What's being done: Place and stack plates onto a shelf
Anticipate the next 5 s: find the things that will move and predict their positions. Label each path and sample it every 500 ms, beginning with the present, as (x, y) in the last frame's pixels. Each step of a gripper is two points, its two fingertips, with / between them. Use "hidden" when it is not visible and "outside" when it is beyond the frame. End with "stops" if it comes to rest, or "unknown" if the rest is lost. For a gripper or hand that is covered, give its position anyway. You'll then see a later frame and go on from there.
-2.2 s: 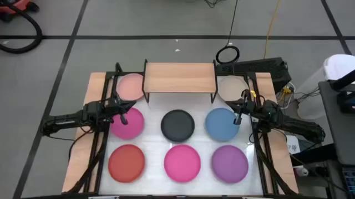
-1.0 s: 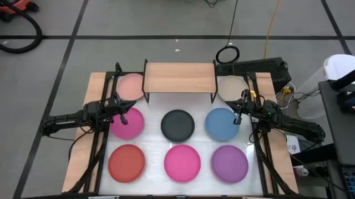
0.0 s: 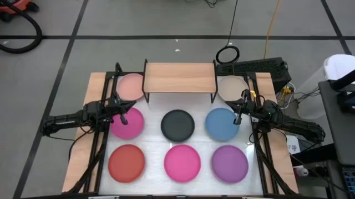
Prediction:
purple plate: (230, 164) (230, 164) (230, 164) (230, 164) (230, 164) (230, 164) (230, 164) (230, 164) (230, 164) (231, 165) (216, 139)
robot's right gripper: (225, 102)/(225, 102) (225, 102)/(225, 102) (226, 100)/(226, 100) (225, 104)/(225, 104) (217, 105)/(217, 105) (213, 112)/(213, 112) (211, 119)/(211, 117) (211, 137)/(210, 132) (217, 150)/(214, 144) (221, 156)/(218, 150) (220, 153)/(220, 152)

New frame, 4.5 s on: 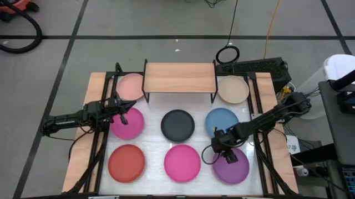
purple plate: (231, 165) (216, 139) (200, 113) (185, 87) (173, 70) (170, 74) (171, 77) stops
robot's right gripper: (221, 156)/(218, 150) (220, 153)/(220, 152) (208, 140)/(208, 140) (198, 76)/(198, 76) (182, 61)/(182, 61) (178, 62)/(178, 61) (177, 62)/(179, 60) (176, 68)/(177, 64) (175, 71)/(176, 66) (196, 102)/(196, 97) (212, 106)/(212, 101)

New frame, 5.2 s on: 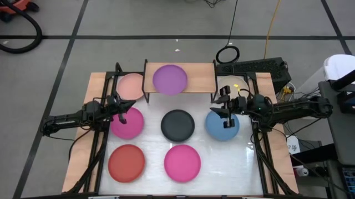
red plate: (126, 163) (126, 163) (126, 163) (126, 163) (126, 163) (128, 166) (135, 164) (154, 140) (165, 93) (173, 70) (171, 72)
robot's left gripper: (136, 101)/(136, 101) (132, 103)/(132, 103) (147, 136)/(147, 136) (142, 151)/(141, 153) (142, 148)/(140, 152) (140, 149)/(138, 151) (141, 149)/(141, 150) (151, 118)/(151, 118) (153, 76)/(153, 77) (159, 61)/(159, 61) (155, 65)/(155, 66)
robot's right gripper: (210, 108)/(210, 102) (206, 110)/(205, 105) (205, 111)/(204, 106) (204, 112)/(203, 107) (202, 114)/(201, 109) (202, 114)/(201, 109) (202, 114)/(201, 109) (201, 113)/(201, 109) (201, 113)/(201, 108) (201, 111)/(201, 106) (201, 109)/(201, 104)

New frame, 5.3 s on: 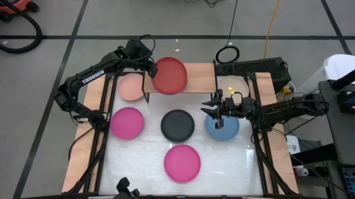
robot's left gripper: (155, 64)/(156, 65) (159, 61)/(161, 64) (180, 73)/(181, 77) (188, 77)/(189, 81) (184, 77)/(185, 81) (181, 73)/(182, 77) (153, 71)/(155, 75) (141, 85)/(143, 89) (143, 98)/(143, 102) stops
robot's right gripper: (201, 108)/(201, 104) (200, 109)/(200, 104) (200, 108)/(201, 104) (200, 108)/(201, 104) (200, 109)/(200, 104) (200, 109)/(200, 104) (200, 109)/(200, 105) (195, 115)/(195, 111) (199, 127)/(199, 123) (194, 130)/(193, 126) (194, 135)/(192, 131)

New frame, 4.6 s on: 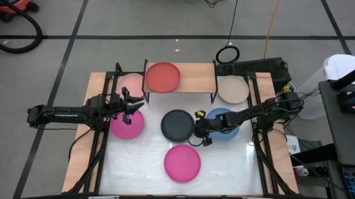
black plate: (177, 125) (177, 125) (176, 122) (171, 106) (164, 81) (159, 67) (157, 68) (163, 76) stops
robot's left gripper: (144, 99)/(144, 103) (144, 99)/(145, 104) (145, 100)/(146, 105) (146, 100)/(146, 104) (144, 97)/(145, 101) (144, 96)/(145, 101) (144, 97)/(145, 101) (145, 97)/(145, 101) (145, 98)/(146, 103) (154, 122)/(153, 126) (164, 159)/(161, 161)
robot's right gripper: (193, 131)/(192, 127) (192, 136)/(190, 132) (188, 132)/(188, 132) (178, 129)/(178, 129) (168, 89)/(168, 89) (164, 85)/(164, 85) (163, 84)/(163, 84) (164, 88)/(164, 85) (163, 89)/(163, 83) (171, 98)/(173, 91) (183, 107)/(185, 99)

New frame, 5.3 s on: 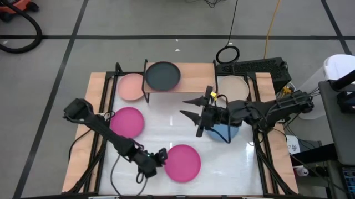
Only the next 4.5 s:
bright pink plate: (183, 163) (183, 162) (184, 148) (175, 113) (167, 75) (163, 71) stops
robot's left gripper: (166, 165)/(162, 166) (169, 162)/(166, 164) (170, 158)/(170, 158) (161, 120)/(161, 121) (155, 90)/(155, 90) (154, 84)/(153, 85) (156, 82)/(155, 85) (154, 77)/(153, 85) (137, 88)/(138, 94) (150, 101)/(149, 106)
robot's right gripper: (181, 109)/(182, 101) (180, 112)/(181, 105) (180, 112)/(181, 105) (184, 109)/(187, 101) (185, 110)/(188, 103) (184, 113)/(187, 106) (188, 104)/(192, 97) (196, 97)/(201, 91) (196, 135)/(197, 129) (210, 136)/(212, 131)

